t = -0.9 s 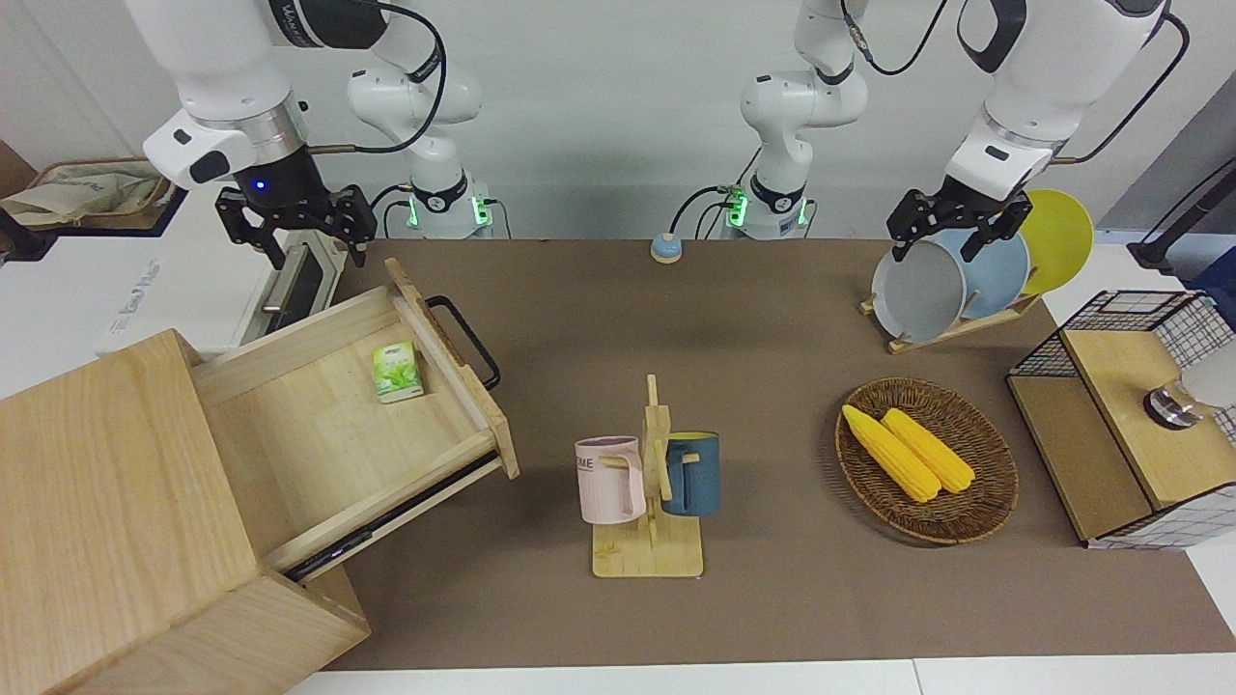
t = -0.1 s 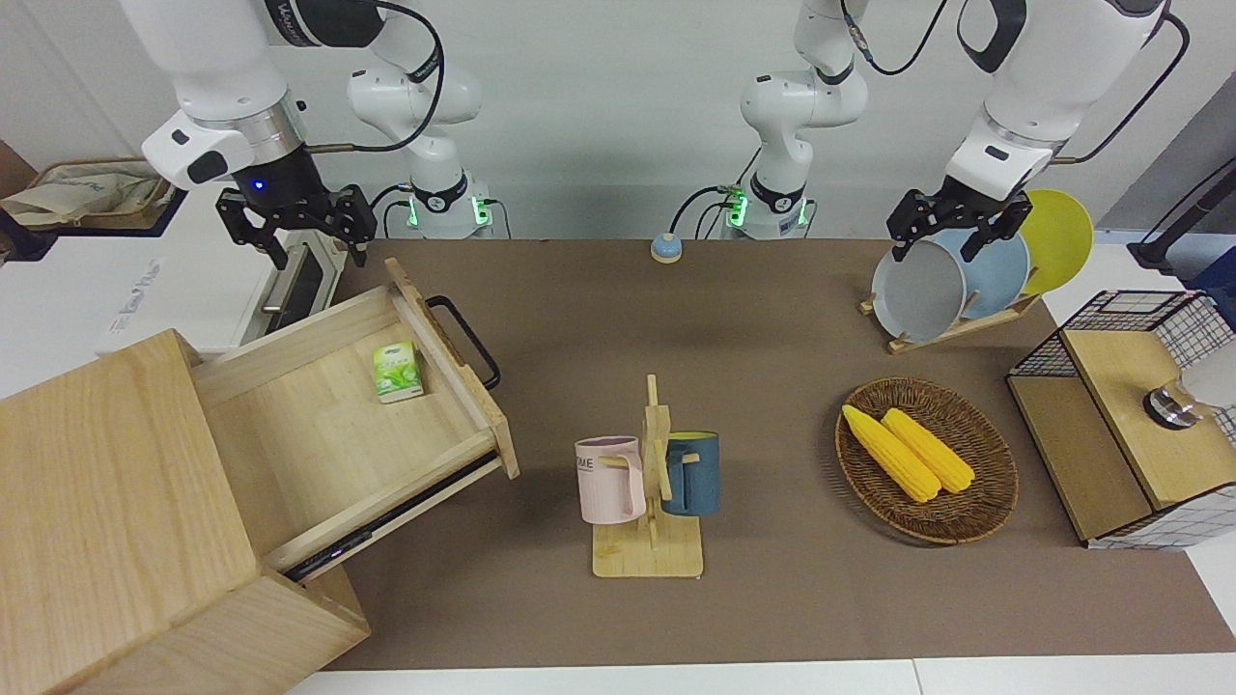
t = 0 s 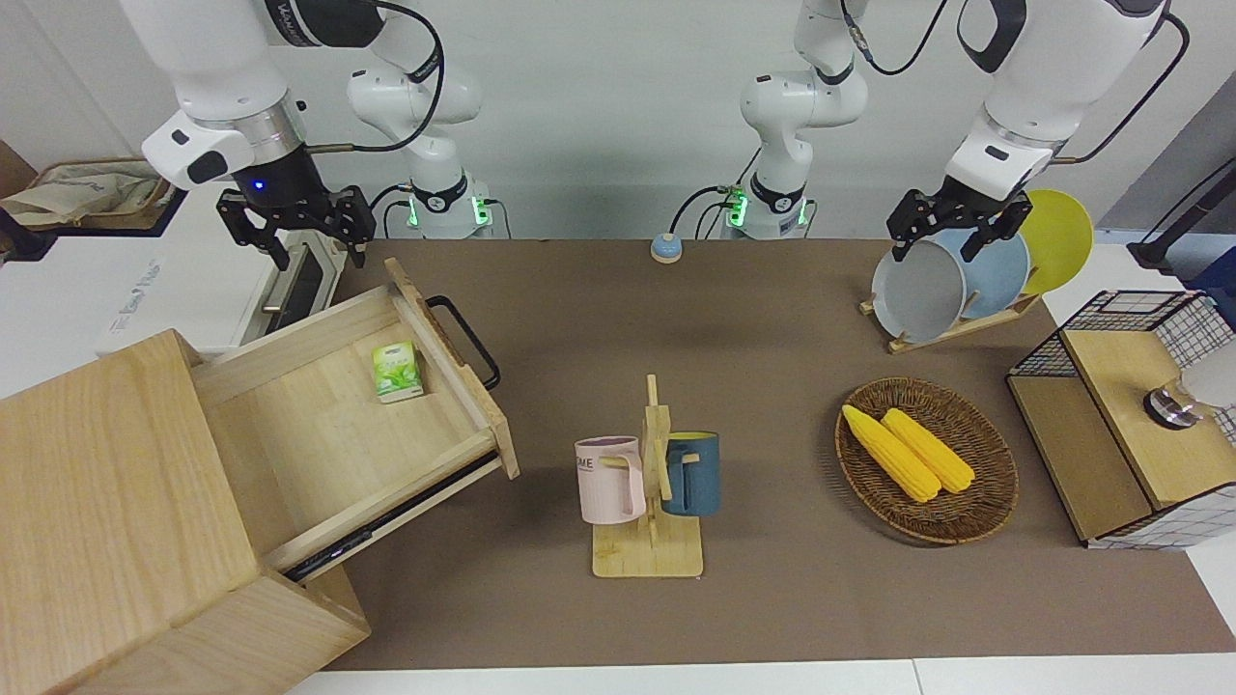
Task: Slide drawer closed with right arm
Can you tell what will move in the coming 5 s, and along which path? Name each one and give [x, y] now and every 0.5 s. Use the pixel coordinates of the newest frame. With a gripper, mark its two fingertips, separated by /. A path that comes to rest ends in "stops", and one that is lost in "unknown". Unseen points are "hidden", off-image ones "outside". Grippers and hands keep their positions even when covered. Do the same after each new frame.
wooden drawer with black handle: [344, 419] [344, 419] [344, 419] [344, 419] [344, 419] [344, 419] [344, 419] [344, 419] [344, 419] [331, 425] [310, 436]
small green box: [398, 371] [398, 371] [398, 371] [398, 371] [398, 371] [398, 371] [398, 371] [398, 371] [398, 371] [385, 377] [364, 387]
left gripper: [282, 266]/[361, 265] [299, 271]/[349, 269] [324, 269]/[332, 269] [352, 249]/[359, 249] [451, 229]/[457, 229] [495, 227]/[501, 227] [521, 253]/[527, 252] [519, 309]/[526, 308] [508, 351]/[516, 349] [493, 373]/[501, 371] [473, 387]/[481, 385]

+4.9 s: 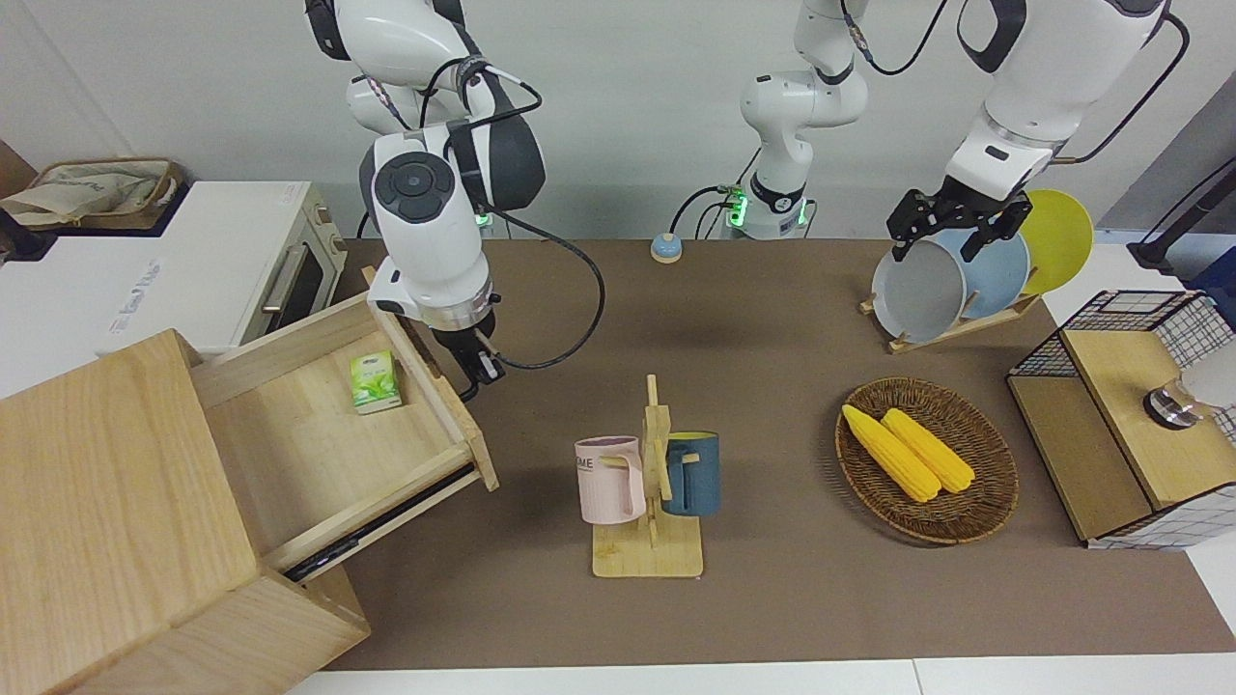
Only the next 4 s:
wooden drawer with black handle: [321, 430] [242, 472] [173, 509] [145, 524] stops
small green box: [375, 382] [296, 421] [225, 455] hidden hidden hidden hidden hidden hidden
left gripper: [485, 384]/[492, 382] [399, 407]/[407, 405] [323, 420]/[330, 418] [296, 426]/[303, 424] [316, 427]/[324, 425] [359, 407]/[367, 403] [362, 362]/[383, 359] [343, 308]/[384, 306] [324, 255]/[384, 253]

